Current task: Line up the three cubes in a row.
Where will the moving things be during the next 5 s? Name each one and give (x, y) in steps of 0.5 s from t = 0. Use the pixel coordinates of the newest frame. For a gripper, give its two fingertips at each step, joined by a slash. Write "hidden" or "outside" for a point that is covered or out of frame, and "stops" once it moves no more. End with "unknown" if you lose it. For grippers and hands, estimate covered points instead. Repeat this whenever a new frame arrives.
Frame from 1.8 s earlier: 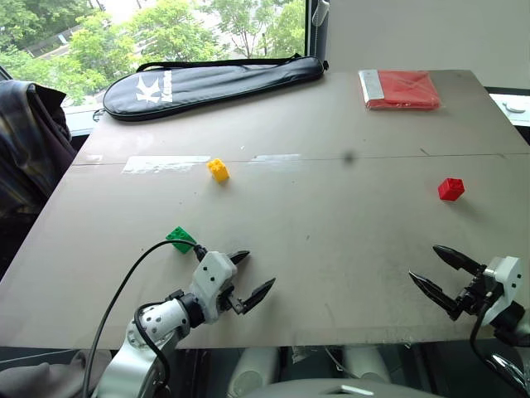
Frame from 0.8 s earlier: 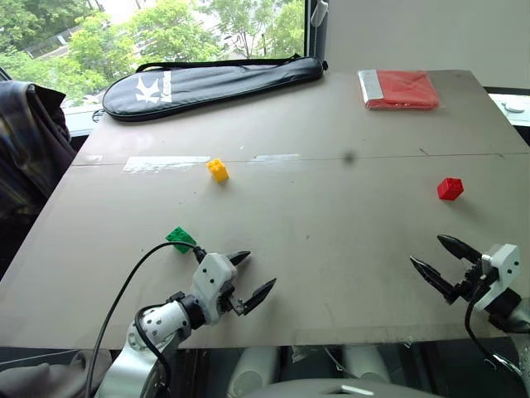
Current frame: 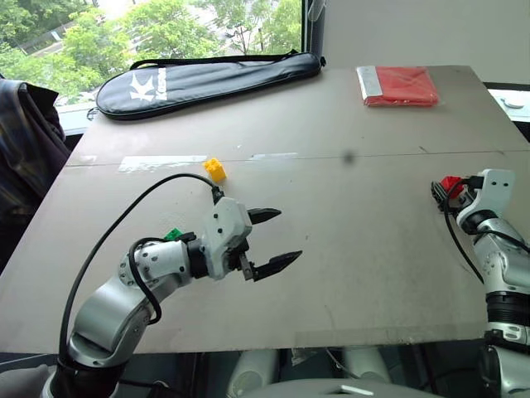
red toy cube: (451, 187) (429, 189) (408, 192) (389, 193) (389, 193) (389, 194) (372, 192) (353, 203) (337, 217) (329, 225) (332, 227)
left gripper: (282, 211)/(302, 251) (278, 215)/(297, 257) (274, 219)/(292, 262) (273, 220)/(289, 264) (274, 220)/(290, 263) (272, 221)/(291, 263) (271, 221)/(290, 262) (264, 219)/(284, 259) (262, 218)/(279, 259) stops
right gripper: (464, 180)/(433, 182) (437, 184)/(415, 192) (409, 188)/(396, 201) (392, 185)/(386, 201) (393, 180)/(394, 197) (388, 182)/(394, 200) (374, 181)/(373, 199) (358, 193)/(350, 210) (341, 208)/(333, 224) (332, 216)/(323, 237) (342, 215)/(332, 242)

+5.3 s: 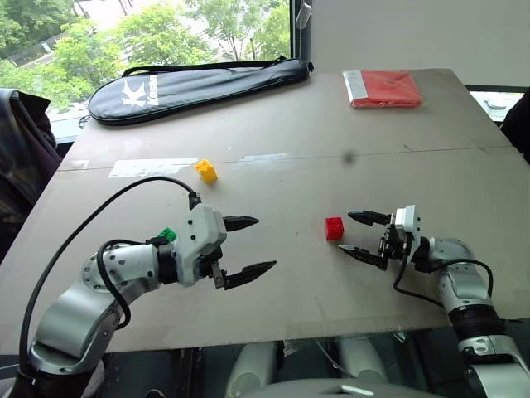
green toy cube: (169, 240) (173, 238) (176, 236) (175, 237) (175, 238) (179, 240) (236, 233) (289, 224) (308, 230) stops
left gripper: (259, 221)/(277, 261) (216, 231)/(243, 259) (136, 245)/(182, 248) (153, 238)/(192, 247) (168, 227)/(200, 244) (188, 227)/(208, 249) (248, 226)/(256, 241) (303, 219)/(306, 235) (320, 226)/(322, 242) (317, 221)/(320, 244) (306, 210)/(311, 244)
right gripper: (348, 214)/(338, 245) (365, 215)/(357, 253) (378, 211)/(370, 250) (375, 211)/(367, 251) (373, 214)/(367, 257) (372, 224)/(373, 276) (379, 224)/(376, 273) (388, 222)/(380, 267) stops

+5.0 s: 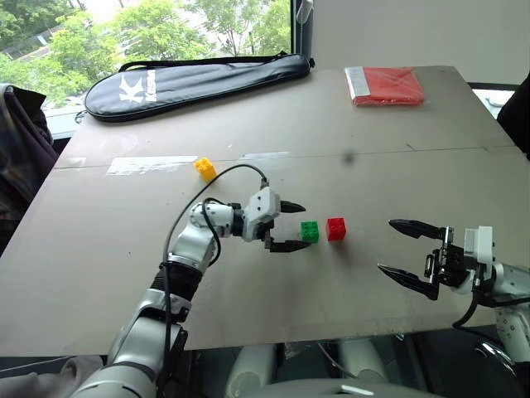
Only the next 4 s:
yellow toy cube: (205, 169) (214, 167) (214, 167) (214, 167) hidden (267, 197) (278, 223) (283, 233) (281, 234)
left gripper: (306, 210)/(311, 244) (225, 177)/(248, 197) (192, 171)/(222, 174) (200, 167)/(227, 168) (228, 178)/(244, 181) (258, 197)/(270, 206) (271, 217)/(278, 235) (268, 225)/(275, 260) (248, 233)/(261, 266)
right gripper: (388, 221)/(377, 265) (388, 196)/(373, 235) (383, 187)/(368, 224) (385, 183)/(366, 218) (388, 195)/(371, 231) (391, 213)/(378, 251) (393, 218)/(382, 258) (396, 222)/(385, 261) (400, 226)/(388, 264)

